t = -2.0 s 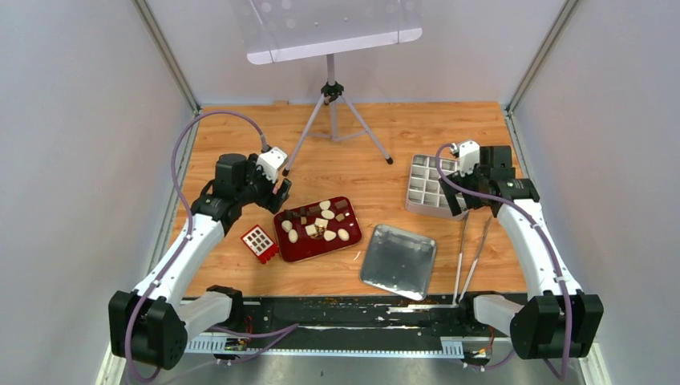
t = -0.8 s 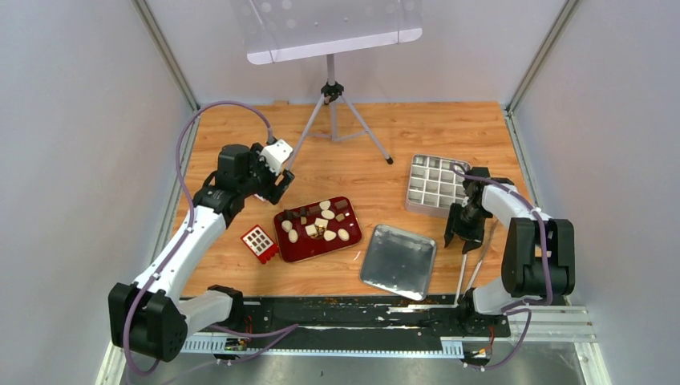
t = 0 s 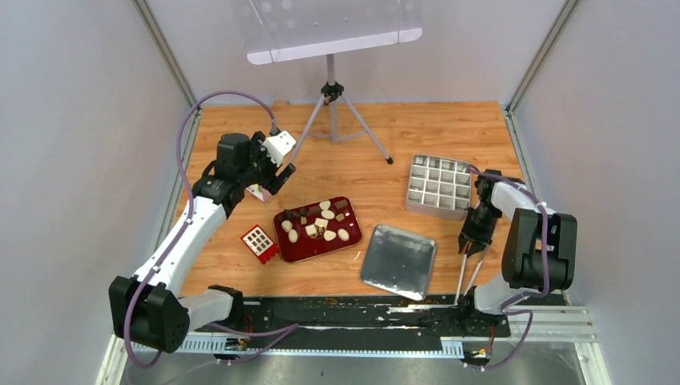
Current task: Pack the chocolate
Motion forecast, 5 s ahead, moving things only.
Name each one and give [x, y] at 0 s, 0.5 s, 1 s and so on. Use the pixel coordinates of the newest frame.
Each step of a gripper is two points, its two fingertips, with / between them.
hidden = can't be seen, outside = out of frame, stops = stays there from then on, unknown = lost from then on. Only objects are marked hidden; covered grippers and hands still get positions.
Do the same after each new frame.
metal tongs with white handles: [471, 255] [475, 233] [442, 198] [403, 187] [390, 196] [387, 193] [383, 181] [384, 161] [386, 150] [386, 155] [387, 167]
robot's left gripper: [269, 155]/[288, 175] [294, 152]/[308, 176] [336, 135]/[348, 162] [355, 131]/[360, 162] [354, 155]/[348, 170] [352, 169]/[346, 181] [353, 176]/[353, 176] [352, 162]/[352, 162] [356, 152]/[356, 152] [351, 153]/[351, 158] [296, 169]/[304, 190]
robot's right gripper: [460, 251]/[466, 254] [474, 229]/[475, 229] [439, 190]/[440, 190] [391, 194]/[392, 193] [388, 209]/[388, 207] [385, 200]/[385, 199] [382, 200]/[382, 193] [404, 187]/[414, 151] [399, 182]/[404, 151] [401, 175]/[403, 164] [399, 186]/[402, 177]

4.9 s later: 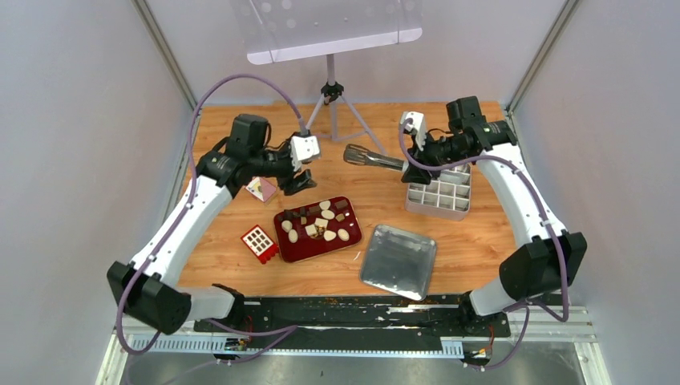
metal tongs with white handles: [389, 163] [380, 179] [372, 196] [364, 210] [363, 212] [369, 202] [415, 170] [451, 159] [454, 157] [454, 156] [429, 167]
white heart-shaped chocolate: [329, 235] [329, 235] [329, 235] [329, 235] [329, 233] [334, 218] [380, 173] [417, 161] [420, 163] hidden hidden
robot's left gripper: [311, 163]/[316, 184] [274, 197]/[289, 210] [270, 192]/[286, 204] [267, 192]/[283, 205] [265, 191]/[281, 203] [266, 191]/[283, 202] [270, 192]/[286, 204] [275, 191]/[290, 203] stops
robot's right gripper: [402, 180]/[404, 171] [388, 207]/[390, 197] [386, 219]/[386, 207] [378, 217]/[377, 203] [376, 220]/[375, 208] [377, 216]/[376, 207] [425, 180]/[429, 172] [455, 170]/[461, 163] [456, 168]/[462, 160] [455, 168]/[463, 160] [445, 169]/[450, 162]

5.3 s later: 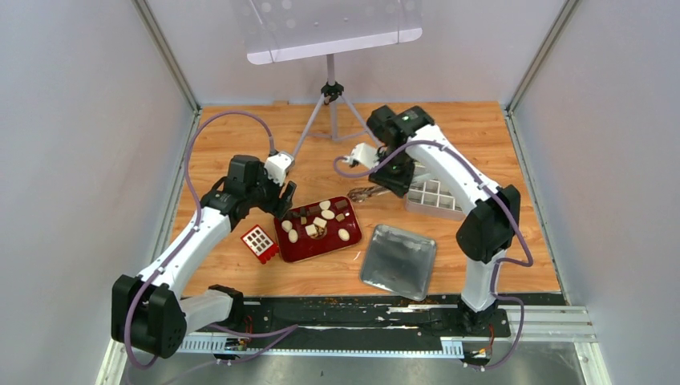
metal tongs with white handles: [390, 186] [377, 203] [375, 213] [376, 213] [376, 214] [375, 213] [378, 206] [401, 173] [453, 152] [468, 158] [468, 158]
white oval chocolate: [343, 234] [343, 234] [343, 234] [344, 232] [344, 230] [345, 227] [347, 218] [367, 182] [419, 153] [435, 162] [435, 164]
robot's right gripper: [403, 195]/[405, 187] [387, 215]/[389, 205] [383, 223]/[385, 212] [384, 224]/[385, 211] [388, 221]/[389, 210] [388, 220]/[389, 209] [387, 214]/[388, 204] [410, 180]/[413, 170] [464, 163]/[471, 155] [473, 170]/[479, 163] [472, 169]/[478, 161]

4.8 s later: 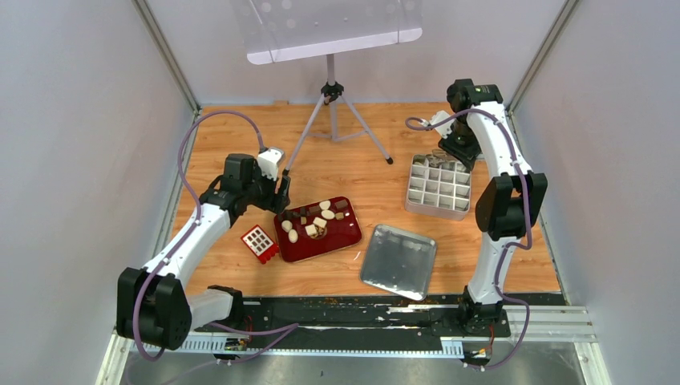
metal tongs with white handles: [467, 158] [469, 158] [457, 155] [400, 169] [361, 194] [351, 201] [350, 204] [365, 192] [383, 177] [451, 157] [472, 159]
white square chocolate: [320, 222] [320, 222] [320, 222] [320, 222] [320, 222] [320, 222] [319, 222] [332, 205] [349, 184] [419, 158] [440, 162]
robot's left gripper: [269, 192]/[289, 201] [270, 193]/[289, 201] [270, 192]/[290, 201] [263, 191]/[283, 199] [259, 192]/[279, 200] [256, 194]/[277, 202] [256, 195]/[277, 202] [256, 195]/[277, 202] [260, 196]/[280, 203] stops
robot's right gripper: [472, 169]/[478, 161] [471, 170]/[478, 161] [459, 165]/[464, 157] [392, 181]/[394, 174] [365, 204]/[366, 195] [361, 212]/[362, 202] [362, 213]/[363, 202] [363, 210]/[363, 201] [393, 186]/[395, 177] [458, 165]/[463, 158] [488, 164]/[493, 157]

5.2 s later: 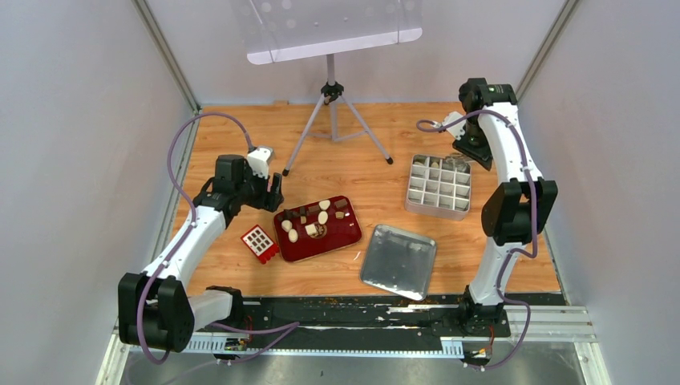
metal tongs with white handles: [481, 161] [481, 159] [402, 176] [355, 194] [342, 206] [341, 208] [391, 186] [455, 166] [493, 161] [491, 157] [397, 168]
white square chocolate: [310, 230] [310, 230] [310, 230] [310, 230] [310, 229] [310, 223] [357, 193] [422, 168] [463, 164] [461, 168] hidden
robot's right gripper: [490, 169]/[495, 161] [487, 167]/[493, 159] [414, 176]/[416, 165] [365, 205]/[363, 192] [357, 208]/[352, 195] [353, 209]/[350, 200] [393, 186]/[392, 175] [490, 178]/[495, 169] [499, 173]/[505, 165] [501, 167]/[508, 159] [401, 179]/[402, 169]

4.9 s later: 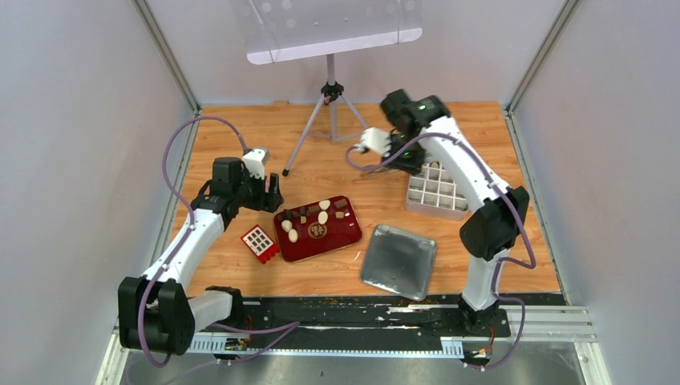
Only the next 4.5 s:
metal tongs with white handles: [402, 166] [357, 190] [352, 194] [350, 197] [377, 185] [428, 171] [453, 164] [430, 168] [387, 181] [357, 189]
white rounded chocolate: [322, 217] [322, 217] [322, 217] [321, 215] [345, 196] [394, 175] hidden hidden hidden hidden
robot's right gripper: [415, 173]/[416, 164] [370, 199]/[368, 186] [365, 199]/[362, 186] [366, 201]/[363, 192] [371, 194]/[369, 184] [445, 179]/[448, 170] [460, 178]/[464, 168] [452, 163]/[456, 154] [380, 188]/[380, 179] [369, 192]/[367, 180]

